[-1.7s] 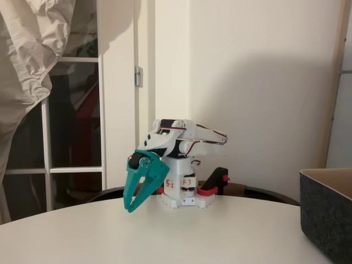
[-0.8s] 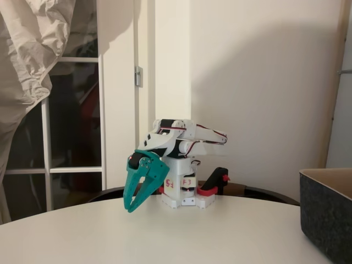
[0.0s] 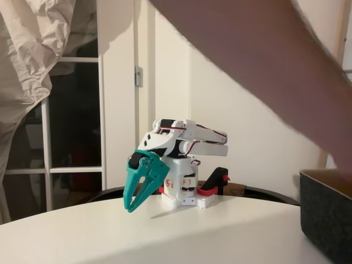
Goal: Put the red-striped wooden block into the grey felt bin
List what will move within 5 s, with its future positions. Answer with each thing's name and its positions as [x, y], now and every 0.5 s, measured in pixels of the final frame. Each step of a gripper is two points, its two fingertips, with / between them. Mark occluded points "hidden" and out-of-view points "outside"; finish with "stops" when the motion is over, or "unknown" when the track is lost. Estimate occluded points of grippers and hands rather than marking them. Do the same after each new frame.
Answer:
gripper: [104, 173]/[104, 173] [104, 173]/[104, 173] [104, 173]/[104, 173] [104, 173]/[104, 173] [104, 173]/[104, 173] [102, 139]/[102, 139] [96, 82]/[96, 82] [105, 114]/[100, 122] [187, 211]/[161, 219] [215, 213]/[188, 216] [254, 220]/[228, 224]

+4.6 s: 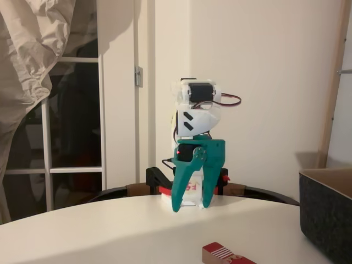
red-striped wooden block: [229, 260] [229, 260] [229, 260] [229, 260] [223, 261] [203, 260] [198, 260] [195, 259] stops
gripper: [222, 210]/[195, 214] [259, 226]/[231, 231] [278, 246]/[248, 251] outside outside outside outside outside outside [179, 242]/[127, 240] [203, 247]/[159, 250]

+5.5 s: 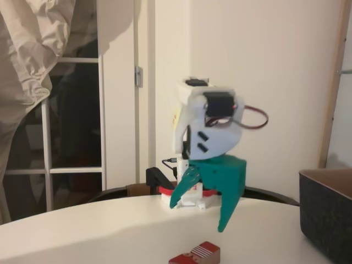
red-striped wooden block: [195, 259] [195, 259] [195, 259] [195, 259] [195, 259] [195, 259] [195, 259] [196, 259] [206, 259] [194, 259] [164, 206]
gripper: [234, 255]/[194, 262] outside outside outside outside outside outside outside outside outside [129, 214]/[121, 215]

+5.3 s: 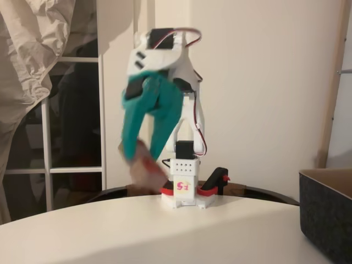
red-striped wooden block: [143, 167] [247, 125] [333, 127] hidden hidden hidden hidden hidden hidden hidden hidden
grey felt bin: [334, 213] [334, 213] [334, 213] [334, 213] [333, 214] [331, 215] [326, 215] [322, 215] [318, 215] stops
gripper: [133, 127]/[125, 132] [268, 56]/[256, 63] outside outside outside outside [296, 183]/[256, 195] [142, 186]/[124, 192] [14, 165]/[14, 165] [32, 144]/[32, 144] [84, 144]/[84, 144]

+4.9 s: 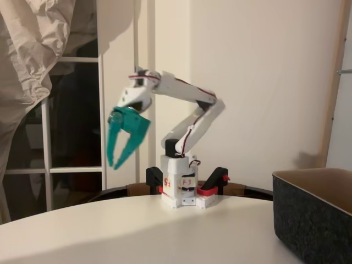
gripper: [77, 138]/[77, 138] [94, 156]/[94, 156] [96, 160]/[96, 160] [97, 171]/[97, 171] stops

